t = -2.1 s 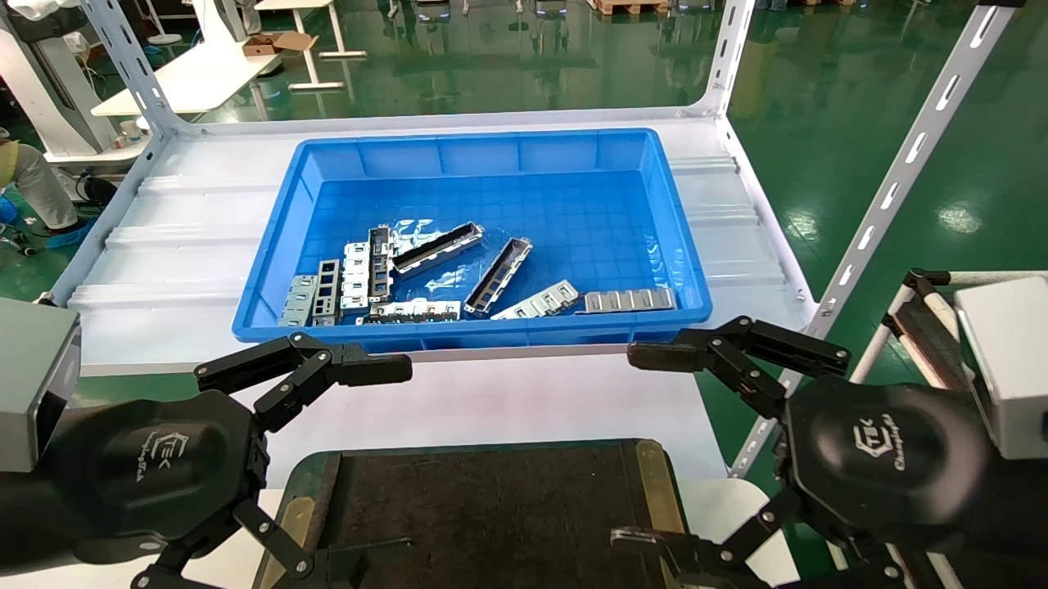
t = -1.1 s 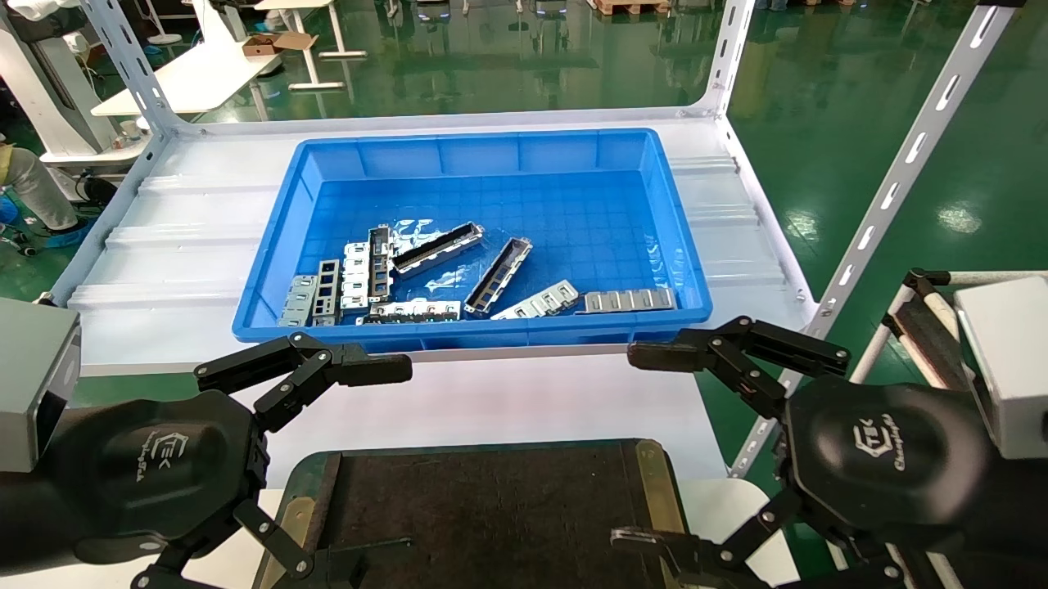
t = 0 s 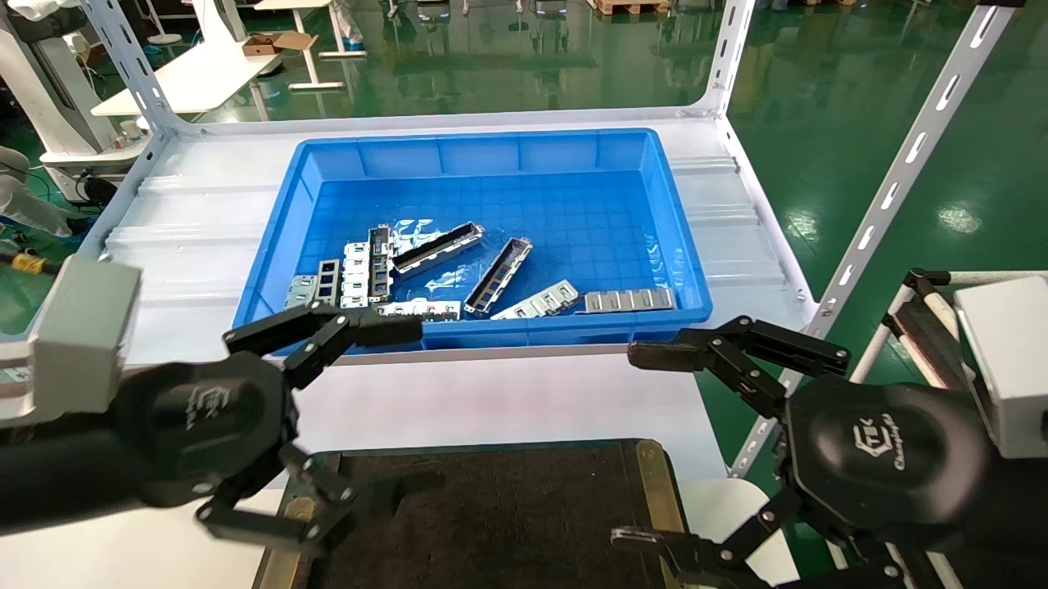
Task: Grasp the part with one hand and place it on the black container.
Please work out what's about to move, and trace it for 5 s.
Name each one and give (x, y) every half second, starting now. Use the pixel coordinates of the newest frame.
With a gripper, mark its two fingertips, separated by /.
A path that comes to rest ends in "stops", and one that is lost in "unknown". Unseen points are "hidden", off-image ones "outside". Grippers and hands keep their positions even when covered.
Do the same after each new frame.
rectangular metal part: (498, 275) (498, 275) (498, 275) (498, 275) (498, 275) (498, 275) (498, 275) (498, 275) (496, 273) (518, 246) (539, 218)
robot's left gripper: (426, 462)/(410, 343) (486, 355)/(452, 273) (523, 279)/(481, 224) (543, 253)/(498, 213) (542, 254)/(496, 221) (531, 261)/(484, 231) (532, 269)/(487, 242) (525, 270)/(491, 252) (519, 262)/(503, 253) (538, 234)/(525, 227) (562, 206)/(549, 198)
robot's right gripper: (629, 541)/(629, 353) (629, 541)/(629, 353) (629, 541)/(629, 353) (629, 541)/(629, 353) (629, 541)/(629, 353) (629, 541)/(629, 353) (625, 535)/(626, 356) (609, 507)/(611, 374) (594, 462)/(596, 408) (592, 440)/(593, 427) (592, 438)/(593, 429)

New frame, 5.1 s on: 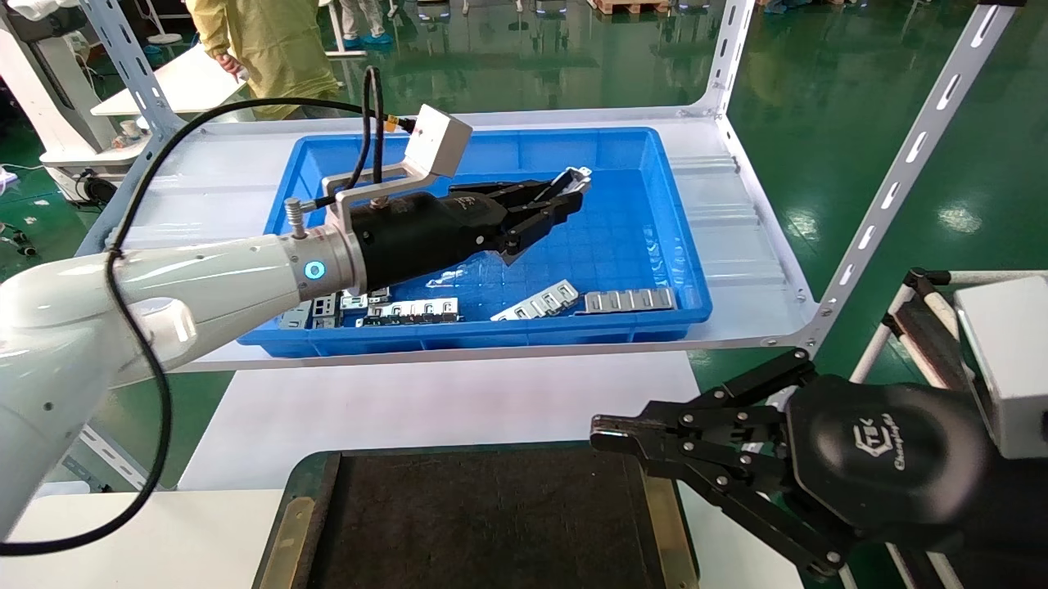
rectangular metal part: (544, 213) (578, 276) (596, 419) (586, 510) (572, 524) (569, 509) (570, 499) (560, 499) (547, 499) (540, 496) (532, 496)
robot's left gripper: (568, 209)/(556, 200) (603, 274)/(592, 261) (624, 410)/(611, 394) (613, 513)/(600, 500) (596, 508)/(582, 501) (592, 486)/(578, 483) (582, 480)/(568, 480) (571, 480)/(558, 482) (556, 479)/(544, 481) (548, 475)/(535, 478) (538, 476)/(525, 479)

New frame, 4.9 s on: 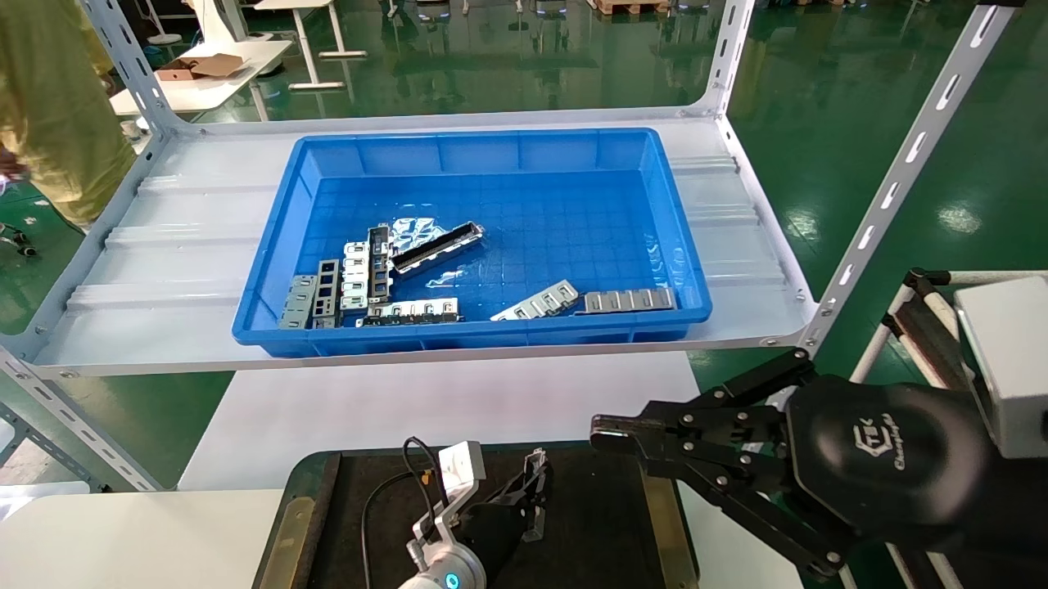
robot's left gripper: (540, 476)/(528, 478) (530, 478)/(518, 481) (524, 483)/(512, 485) (520, 487)/(507, 489) (522, 482)/(505, 485) (535, 458)/(502, 461) (572, 458)/(524, 454) (599, 472)/(546, 461) (564, 483)/(515, 469) (509, 507)/(465, 484) (473, 512)/(431, 485)
robot's right gripper: (592, 438)/(592, 429) (592, 438)/(592, 429) (592, 438)/(592, 429) (592, 438)/(592, 429) (592, 448)/(593, 420) (599, 483)/(602, 391) (618, 525)/(619, 363) (628, 540)/(628, 354) stops

